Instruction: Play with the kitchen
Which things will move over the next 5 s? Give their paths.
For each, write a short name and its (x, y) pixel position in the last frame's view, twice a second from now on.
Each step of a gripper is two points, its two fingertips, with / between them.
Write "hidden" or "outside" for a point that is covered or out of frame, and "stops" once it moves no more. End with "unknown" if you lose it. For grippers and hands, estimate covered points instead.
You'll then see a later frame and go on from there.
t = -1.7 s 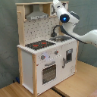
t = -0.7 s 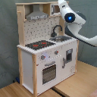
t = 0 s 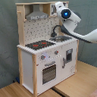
white robot gripper: (58, 15)/(61, 20) (55, 20)/(58, 25) (53, 23)/(57, 28) (52, 26)/(56, 31) (52, 29)/(55, 33) (51, 28)/(55, 32) (51, 30)/(54, 34) (52, 33)/(55, 37) (54, 35)/(57, 38) (57, 36)/(60, 39) (59, 37)/(60, 40)

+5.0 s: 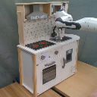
small silver pot: (59, 40) (59, 40) hidden hidden hidden hidden hidden (59, 40) (59, 39) (58, 38) (52, 37)
white robot gripper: (59, 37)/(60, 40) (58, 39)/(59, 41) (57, 39)/(58, 42) (56, 40)/(58, 42) (55, 40)/(59, 42) (56, 41)/(57, 42) (56, 40)/(57, 41) (57, 39)/(57, 39) (58, 37)/(58, 38) (57, 36)/(58, 37) (53, 36)/(54, 36)

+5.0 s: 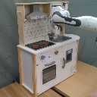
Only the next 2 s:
small silver pot: (52, 37) (48, 37) (43, 38) (40, 39) (38, 42)
white robot gripper: (53, 36)/(54, 36) (49, 36)/(50, 37) (45, 37)/(45, 38) (42, 38)/(42, 39) (39, 41)/(40, 42)

